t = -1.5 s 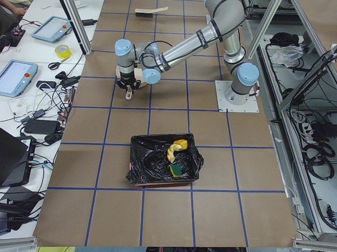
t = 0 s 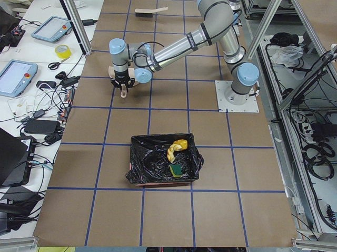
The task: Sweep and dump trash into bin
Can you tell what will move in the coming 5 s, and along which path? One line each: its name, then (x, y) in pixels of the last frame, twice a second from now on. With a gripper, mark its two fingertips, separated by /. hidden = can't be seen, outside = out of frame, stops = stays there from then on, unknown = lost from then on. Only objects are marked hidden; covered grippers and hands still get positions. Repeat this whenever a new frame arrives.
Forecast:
robot's left gripper: (122, 92)/(127, 92) (123, 92)/(128, 92) (124, 91)/(129, 91) (123, 90)/(131, 90) (120, 77)/(131, 77) (120, 52)/(132, 51) (130, 41)/(141, 37) (136, 40)/(143, 33) (146, 43)/(151, 36) (145, 43)/(150, 33) (146, 44)/(149, 33)

